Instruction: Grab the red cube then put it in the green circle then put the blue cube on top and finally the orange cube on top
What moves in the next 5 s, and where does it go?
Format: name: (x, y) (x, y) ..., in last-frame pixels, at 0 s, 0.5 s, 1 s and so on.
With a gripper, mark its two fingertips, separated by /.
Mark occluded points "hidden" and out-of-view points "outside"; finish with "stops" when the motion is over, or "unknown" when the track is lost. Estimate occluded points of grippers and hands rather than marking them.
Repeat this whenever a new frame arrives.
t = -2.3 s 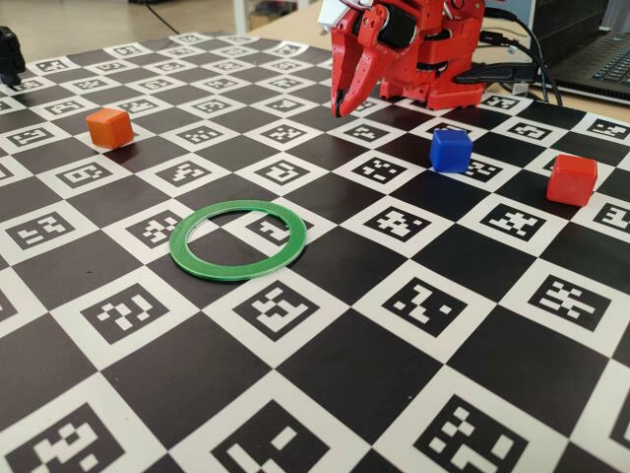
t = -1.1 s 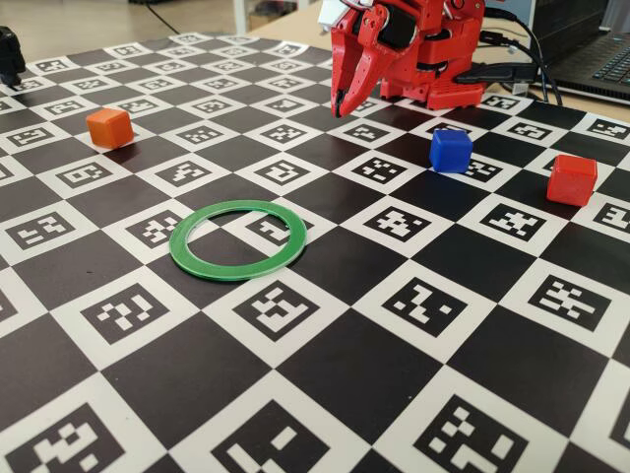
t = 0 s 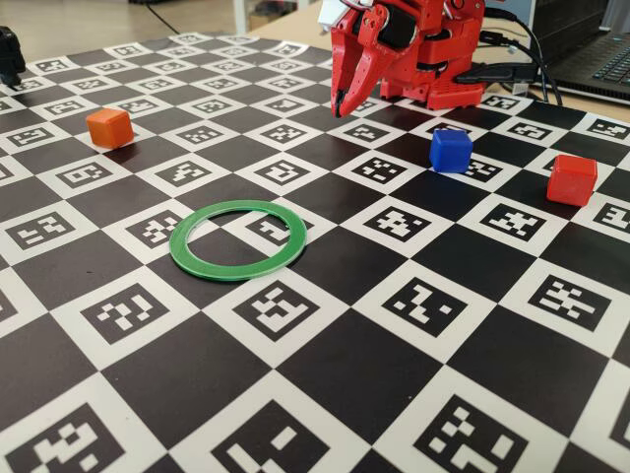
red robot gripper: (336, 115)/(341, 116) (339, 117)/(344, 118) (362, 60)/(368, 61) outside outside outside outside (588, 168)/(575, 139) (583, 199)/(575, 167) (577, 216)/(572, 180) (568, 205)/(566, 177)

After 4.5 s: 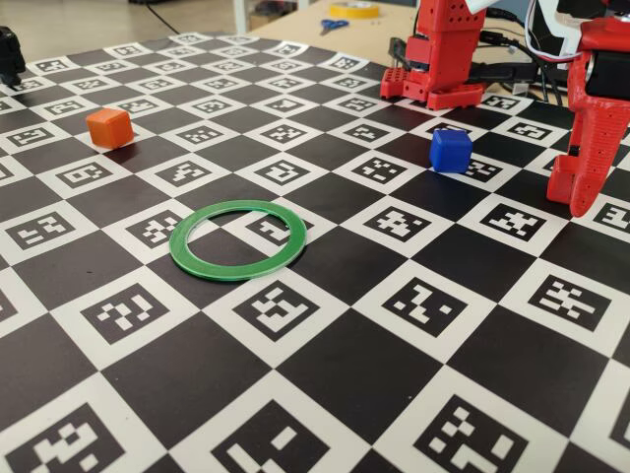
red cube: (572, 180) (570, 174) (552, 160) (474, 111) (396, 62) (321, 48) (268, 151) (245, 197) (240, 203) (246, 212) (243, 215)
red robot gripper: (577, 216)/(572, 180) (568, 205)/(566, 177) (543, 187)/(548, 165) (457, 136)/(477, 115) (371, 86)/(405, 65) (289, 71)/(335, 50) (235, 177)/(283, 149) (213, 222)/(260, 195) (208, 229)/(254, 201) (216, 237)/(259, 209) (196, 247)/(262, 211)

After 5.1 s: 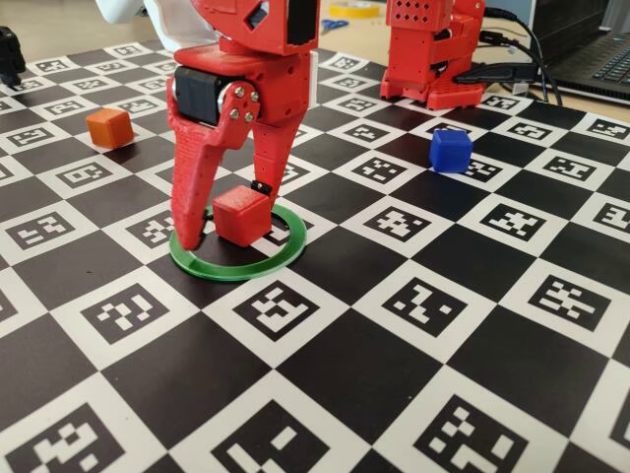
red robot gripper: (190, 248)/(262, 211) (197, 110)/(276, 104) (202, 0)/(286, 19) outside outside (426, 72)/(494, 75) (429, 100)/(499, 102) (423, 138)/(499, 138) (401, 156)/(480, 156) (383, 159)/(463, 157) (402, 163)/(459, 155)

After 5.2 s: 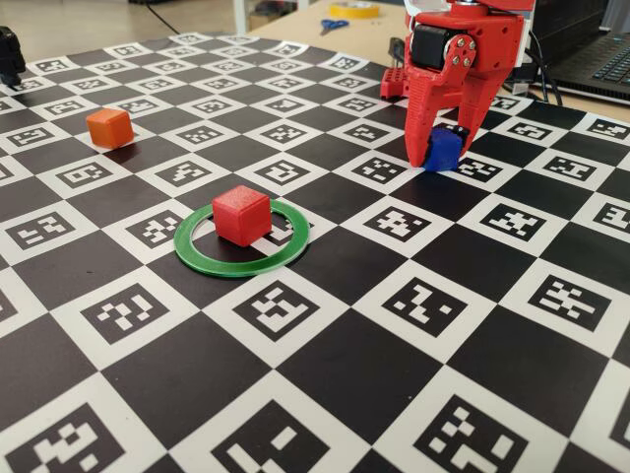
blue cube: (441, 150) (437, 143) (422, 99) (403, 43) (333, 43) (267, 82) (240, 158) (224, 169) (231, 171) (233, 171) (237, 172)
red robot gripper: (417, 166)/(459, 155) (417, 161)/(453, 147) (403, 119)/(439, 101) (384, 62)/(422, 43) (314, 63)/(351, 42) (241, 104)/(286, 83) (215, 182)/(261, 159) (198, 192)/(245, 170) (205, 195)/(251, 171) (207, 195)/(254, 172) (206, 201)/(261, 176)

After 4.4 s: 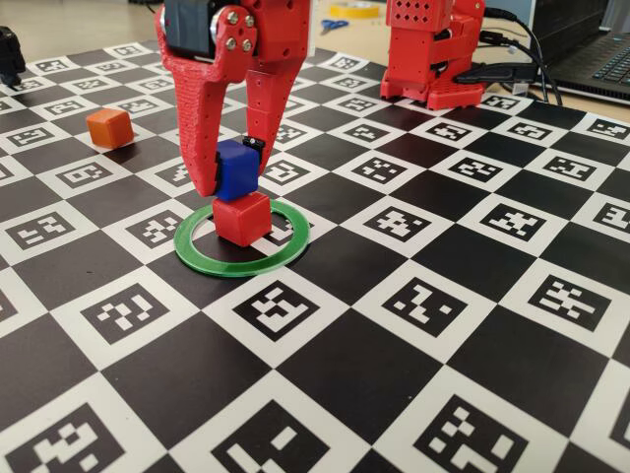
red robot gripper: (207, 194)/(253, 171) (206, 200)/(259, 175) (205, 205)/(266, 179) (183, 146)/(289, 135) outside outside outside (64, 69)/(130, 63) (69, 111)/(130, 98) (76, 123)/(128, 107) (82, 135)/(126, 117)

